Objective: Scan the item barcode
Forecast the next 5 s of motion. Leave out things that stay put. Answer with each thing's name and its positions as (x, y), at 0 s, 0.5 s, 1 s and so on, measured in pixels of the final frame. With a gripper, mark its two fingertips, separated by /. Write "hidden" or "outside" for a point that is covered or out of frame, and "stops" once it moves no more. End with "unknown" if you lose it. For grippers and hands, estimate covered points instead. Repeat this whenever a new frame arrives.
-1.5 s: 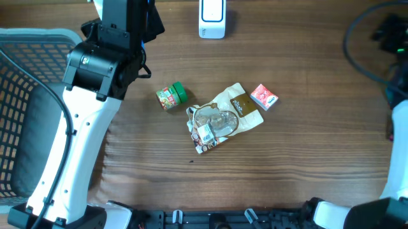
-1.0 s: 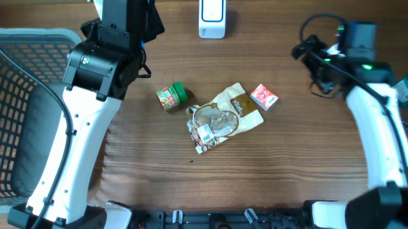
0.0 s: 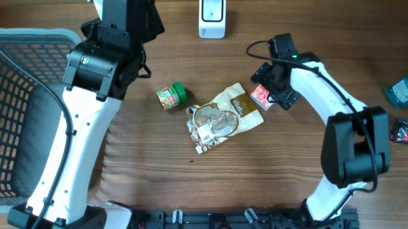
small red packet: (264, 97) (264, 97) (264, 97) hidden hidden (241, 50) (241, 77) (237, 79) (230, 41) (221, 14) (212, 4)
robot's right gripper: (258, 82)/(280, 101) (253, 90)/(274, 108) (254, 90)/(273, 101) (246, 81)/(265, 84) (239, 56)/(257, 54) (227, 51)/(241, 40) (231, 90)/(231, 61) (243, 119)/(234, 84) (231, 80)/(231, 51) outside outside/(209, 2)

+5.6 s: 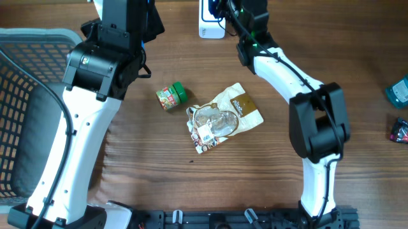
small red packet: hidden (201, 2) (199, 7) (205, 6) (189, 46) (187, 54) (187, 54) (187, 54) (187, 54) hidden (187, 54)
robot's right gripper: outside outside/(200, 3) outside/(197, 13) outside/(202, 15) outside/(201, 8) (181, 22)/(190, 45) (185, 45)/(208, 53) (170, 35)/(199, 29) (175, 48)/(201, 41) (170, 57)/(196, 49) (171, 56)/(193, 48)

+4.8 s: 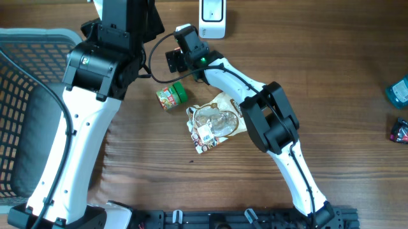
small red packet: (187, 54) (187, 54) hidden (194, 39) (207, 63) (217, 80) stops
robot's right gripper: (170, 57)/(195, 48) (175, 54)/(190, 48) (177, 52)/(192, 47) (181, 25)/(199, 22) (203, 66)/(218, 64) (205, 80)/(231, 78) (204, 71)/(233, 66) (204, 82)/(230, 74) (204, 80)/(228, 71) (209, 75)/(222, 70) (207, 74)/(222, 71)

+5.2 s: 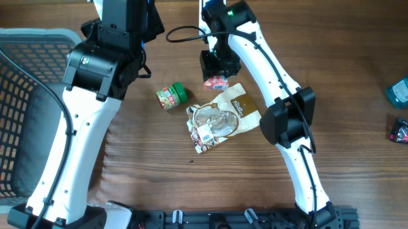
small red packet: (216, 81) (212, 73) (194, 6) hidden hidden hidden hidden hidden hidden hidden (324, 27)
robot's right gripper: (203, 80)/(218, 79) (200, 66)/(214, 69) outside outside outside outside outside outside outside outside (332, 20)/(349, 24)

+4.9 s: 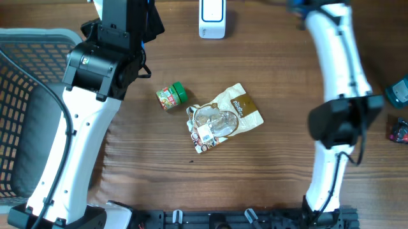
small red packet: hidden (368, 54) (358, 69) (368, 81) stops
robot's left gripper: (102, 23)/(143, 7) (102, 23)/(143, 7) (102, 23)/(143, 7) (102, 23)/(143, 7) (102, 23)/(143, 7) (102, 23)/(143, 7) (102, 22)/(143, 7) (102, 28)/(143, 14) (115, 34)/(154, 22) (120, 44)/(158, 33) (121, 53)/(158, 43)
robot's right gripper: (307, 5)/(326, 6) (370, 43)/(385, 53) (359, 58)/(374, 69) (365, 70)/(389, 88) (340, 40)/(369, 54) (262, 47)/(293, 53) (247, 74)/(275, 80) (255, 106)/(283, 115) (252, 132)/(270, 147) (233, 123)/(248, 139) (225, 115)/(237, 134)

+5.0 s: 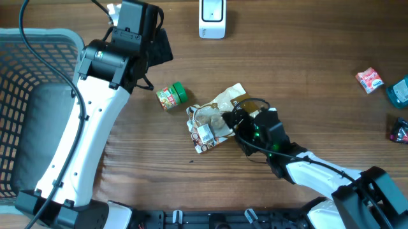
beige snack pouch with clear window: (224, 118) (219, 116) (215, 114) (221, 114) (225, 114) stops
robot's left gripper: (121, 53)/(158, 43) (123, 57)/(160, 48) (122, 61)/(159, 51) (146, 80)/(180, 71) (185, 110)/(212, 100) (193, 138)/(214, 123) (199, 129)/(213, 116) (206, 122)/(206, 122) stops
robot's right gripper: (225, 115)/(237, 134) (227, 100)/(234, 117) (231, 114)/(231, 114) (239, 110)/(239, 110) (245, 108)/(245, 108) (245, 109)/(245, 109) (244, 110)/(244, 110) (241, 106)/(245, 113) (233, 103)/(244, 118) (230, 105)/(237, 115) (224, 108)/(227, 112)

